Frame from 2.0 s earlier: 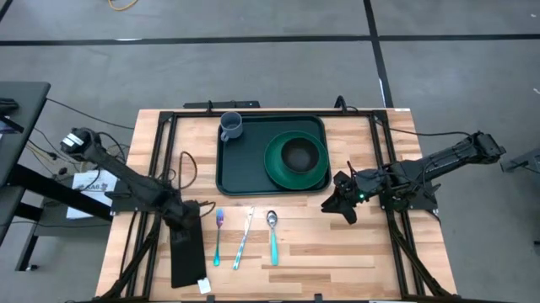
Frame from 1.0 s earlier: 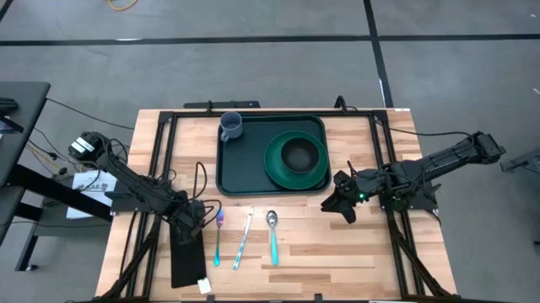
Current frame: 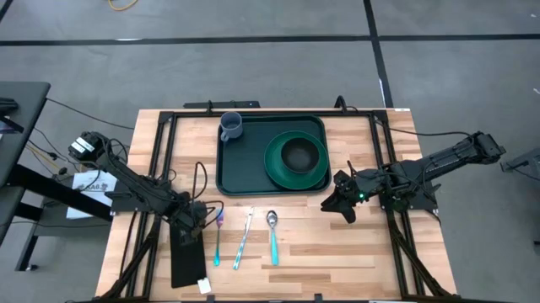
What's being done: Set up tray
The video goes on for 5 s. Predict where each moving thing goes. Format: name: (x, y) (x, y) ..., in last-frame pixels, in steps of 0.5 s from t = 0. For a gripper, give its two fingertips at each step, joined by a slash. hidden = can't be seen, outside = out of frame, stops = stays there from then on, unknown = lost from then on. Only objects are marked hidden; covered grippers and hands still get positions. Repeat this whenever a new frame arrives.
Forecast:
black napkin with white tag: (187, 244) (187, 244) (188, 241) (190, 232) (200, 213) (216, 190) (227, 175) (238, 165) (243, 162) stops
robot's left gripper: (193, 220)/(194, 231) (195, 218)/(196, 228) (193, 220)/(194, 226) (196, 223)/(196, 224) (208, 199)/(208, 199) (223, 173)/(223, 173) (236, 156)/(236, 156) (245, 144)/(245, 144) (247, 145)/(247, 146) (247, 141)/(248, 142) (248, 140)/(249, 146)

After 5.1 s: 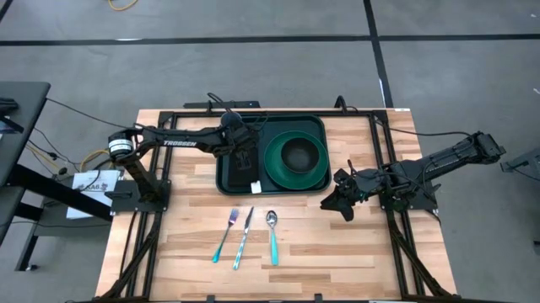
fork with teal handle: (225, 236) (225, 236) (225, 236) (225, 236) (225, 236) (225, 236) (225, 236) (226, 235) (227, 234) (234, 232) (237, 226)
robot's left gripper: (247, 139)/(249, 146) (244, 146)/(246, 155) (234, 191)/(238, 197) (213, 213)/(219, 220) (220, 223)/(227, 228) (219, 231)/(226, 236) (221, 240)/(229, 244) (222, 239)/(227, 242) (224, 241)/(225, 241) (233, 240)/(233, 240) (236, 229)/(236, 229)

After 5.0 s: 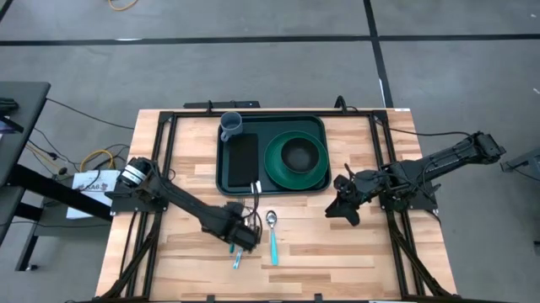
fork with teal handle: (237, 226) (236, 176) (237, 169) (238, 163) stops
robot's left gripper: (236, 229)/(236, 229) (236, 182)/(236, 182) (239, 163)/(239, 163) (237, 163)/(237, 163) (236, 162)/(237, 162) (235, 162)/(238, 162) (259, 172)/(262, 173) (263, 218)/(268, 218) (266, 233)/(270, 233) (272, 242)/(274, 242) (275, 240)/(277, 240)
robot's right gripper: (326, 216)/(326, 213) (330, 221)/(329, 217) (330, 221)/(329, 217) (330, 221)/(329, 217) (329, 221)/(329, 217) (329, 221)/(329, 217) (329, 221)/(329, 217) (329, 220)/(329, 217) (320, 222)/(321, 219) (313, 229)/(314, 226) (317, 229)/(318, 226)

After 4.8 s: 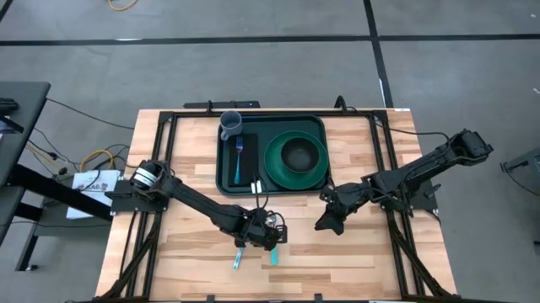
robot's left gripper: (274, 241)/(274, 241) (269, 240)/(276, 240) (275, 246)/(282, 246) (277, 244)/(284, 244) (280, 252)/(287, 253) (282, 250)/(284, 257) (285, 219)/(283, 227) (280, 219)/(274, 225) (285, 226)/(279, 231) (290, 235)/(283, 240) (288, 244)/(282, 249)
robot's right gripper: (315, 229)/(316, 226) (318, 229)/(319, 226) (320, 229)/(321, 225) (320, 229)/(321, 225) (320, 229)/(320, 225) (321, 233)/(321, 229) (321, 234)/(320, 230) (322, 235)/(322, 232) (320, 233)/(321, 230) (321, 234)/(321, 230) (333, 232)/(334, 228)

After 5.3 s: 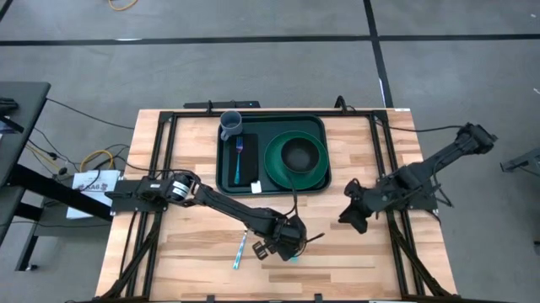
spoon with teal handle: (283, 237) (280, 239) (276, 238) (265, 224) (254, 197) (256, 184) (260, 184) stops
robot's left gripper: (288, 242)/(282, 247) (285, 245)/(278, 249) (281, 248)/(280, 249) (272, 235)/(270, 236) (259, 203)/(257, 204) (263, 189)/(261, 190) (268, 186)/(266, 188) stops
robot's right gripper: (339, 222)/(340, 218) (340, 219)/(341, 215) (340, 219)/(341, 215) (340, 219)/(341, 215) (340, 218)/(341, 214) (321, 211)/(322, 209) (294, 210)/(295, 208) (282, 207)/(283, 205) (281, 203)/(282, 201) stops

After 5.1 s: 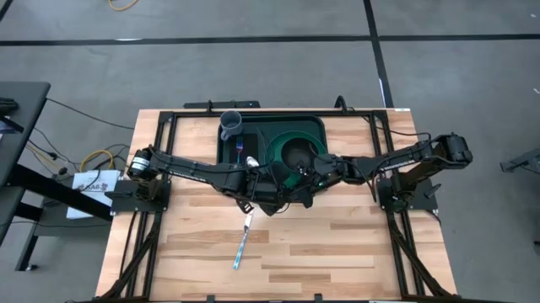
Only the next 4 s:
spoon with teal handle: (262, 182) (263, 180) (264, 175) (268, 164) (271, 152) (266, 147) (249, 151) (237, 154) (245, 158)
robot's left gripper: (273, 186)/(272, 187) (274, 185)/(272, 187) (276, 176)/(271, 183) (264, 162)/(261, 172) (241, 144)/(245, 155) (219, 141)/(225, 151) (198, 147)/(205, 156) (193, 150)/(198, 159) (194, 151)/(198, 161)
robot's right gripper: (281, 201)/(282, 199) (282, 200)/(282, 199) (281, 200)/(281, 199) (280, 191)/(281, 190) (278, 176)/(279, 175) (264, 167)/(265, 167) (248, 169)/(249, 170) (235, 172)/(236, 173) (244, 175)/(245, 175)

